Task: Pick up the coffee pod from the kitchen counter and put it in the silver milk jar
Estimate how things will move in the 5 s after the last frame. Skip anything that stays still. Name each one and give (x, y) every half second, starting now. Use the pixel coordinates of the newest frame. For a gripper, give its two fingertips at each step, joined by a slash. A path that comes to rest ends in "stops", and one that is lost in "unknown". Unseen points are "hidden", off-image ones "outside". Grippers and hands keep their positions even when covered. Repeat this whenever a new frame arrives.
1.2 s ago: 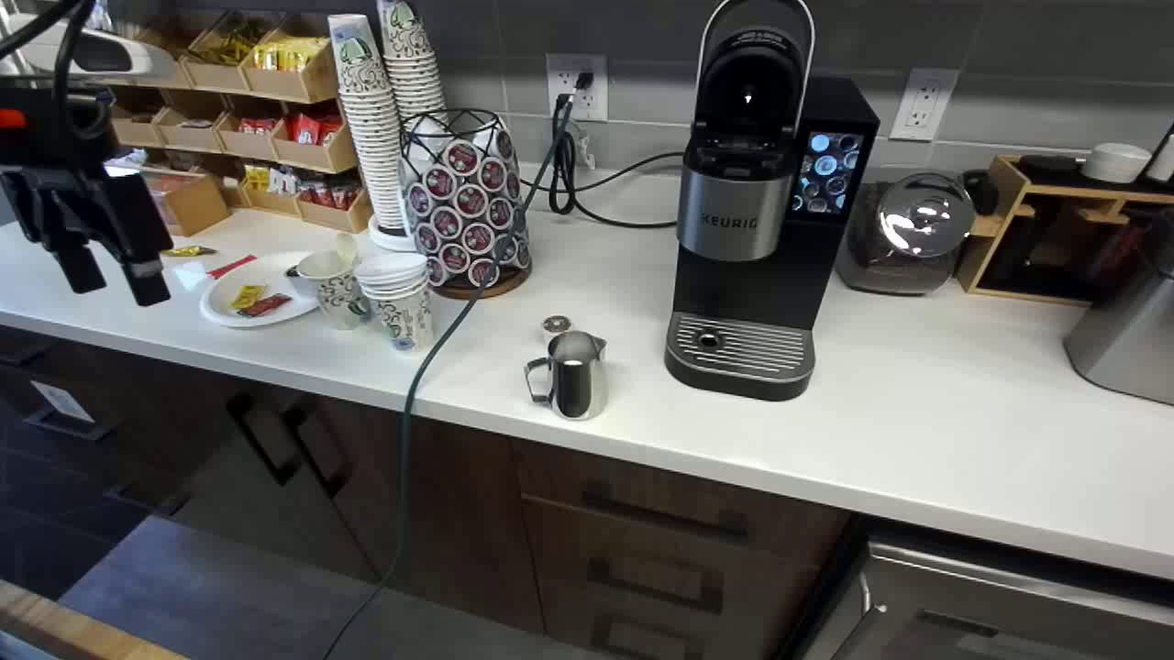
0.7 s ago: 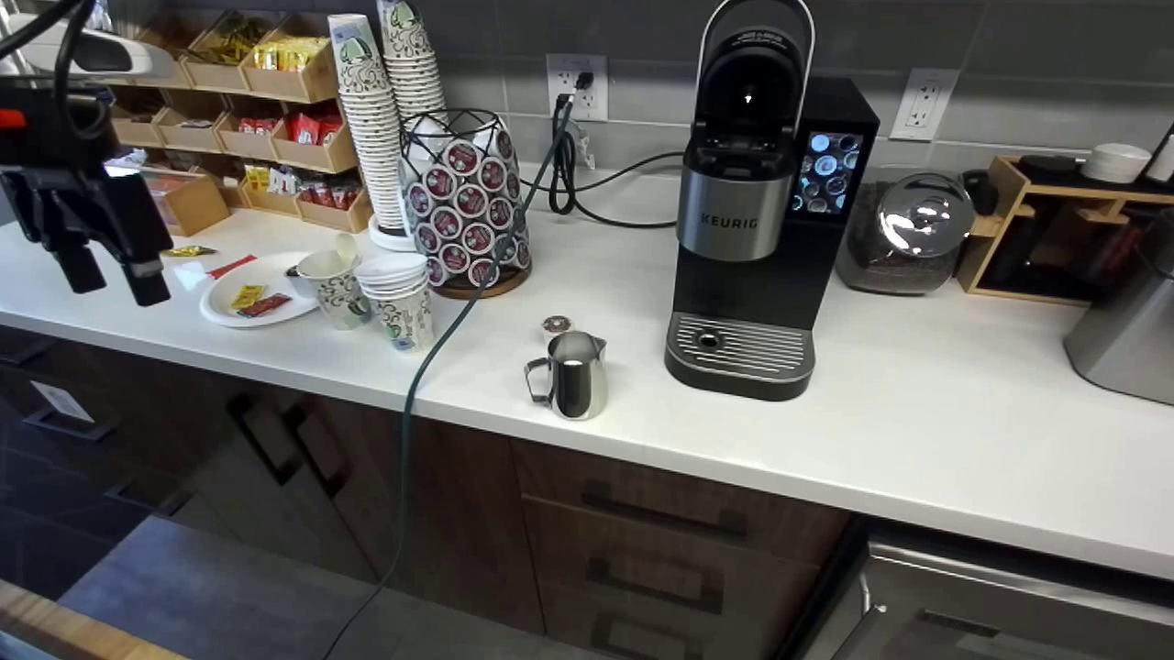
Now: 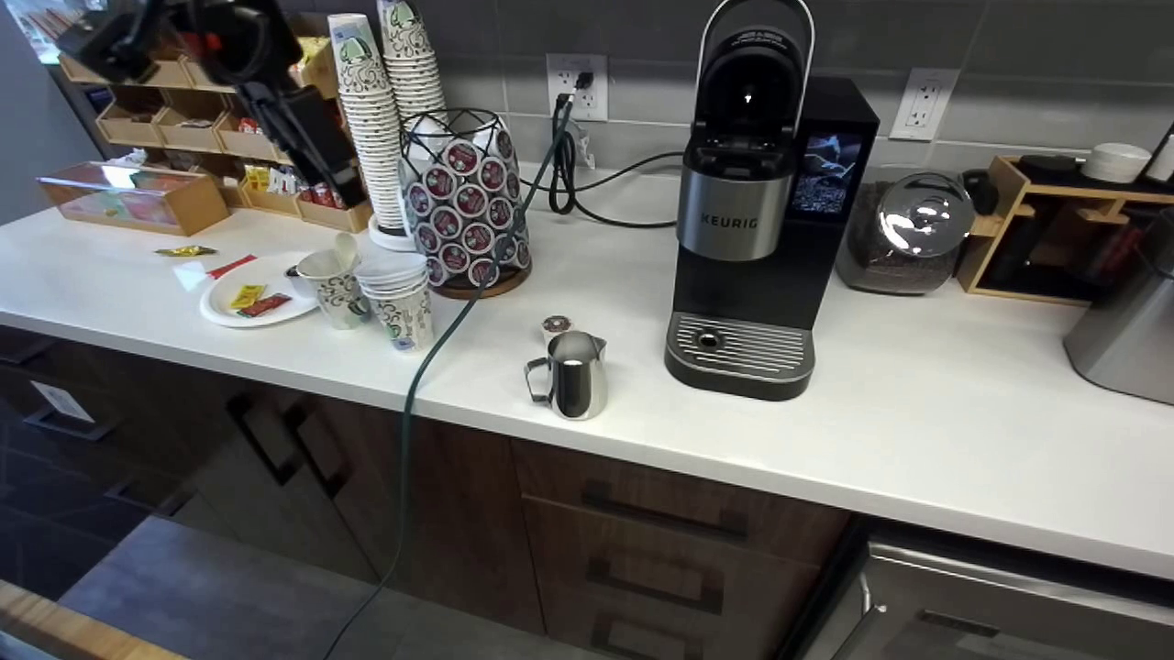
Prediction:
white coffee pod: (558, 335) (558, 335) (558, 335) (558, 335) (558, 335) (558, 335) (558, 335) (558, 335) (559, 335) (560, 320) (557, 268)
gripper: (359, 203)/(322, 185) (457, 180)/(417, 165) (471, 207)/(423, 190) (511, 283)/(460, 271) (536, 299)/(485, 291) (548, 317)/(497, 302) (569, 333)/(519, 315) (570, 336)/(535, 324) (584, 334)/(542, 320) (581, 328)/(552, 319) (577, 253)/(545, 246)

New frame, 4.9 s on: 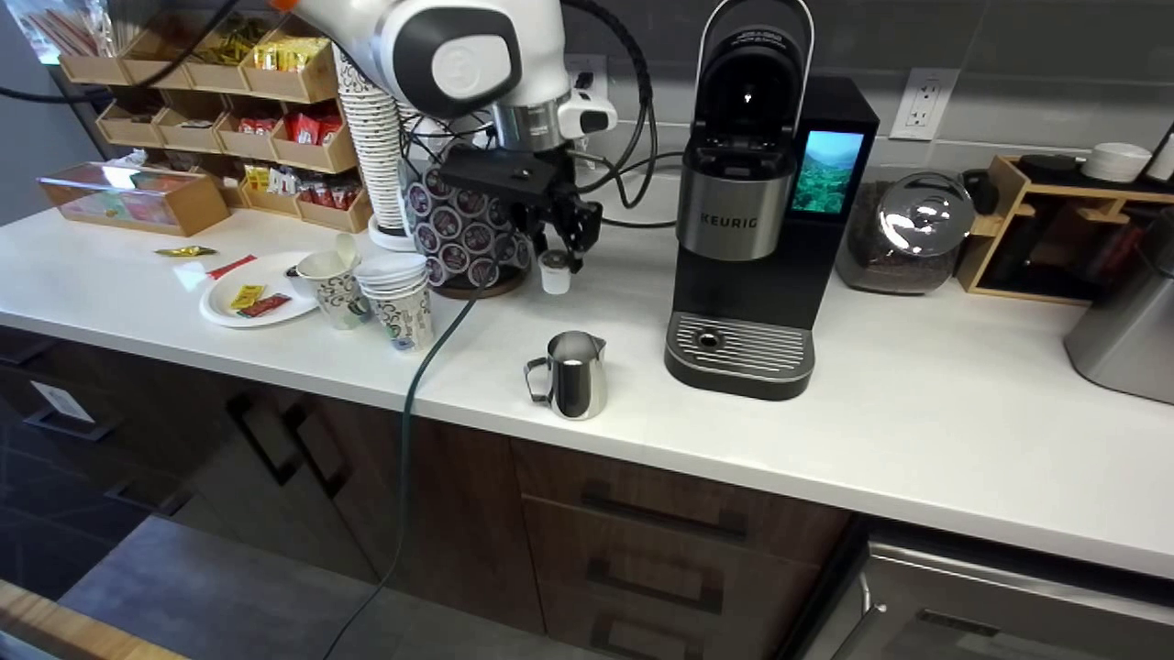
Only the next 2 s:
white coffee pod: (554, 271) (565, 263) (563, 308) (569, 328) (578, 358)
gripper: (577, 272)/(546, 264) (590, 260)/(558, 252) (585, 308)/(560, 293) (588, 328)/(566, 312) (592, 336)/(560, 310)

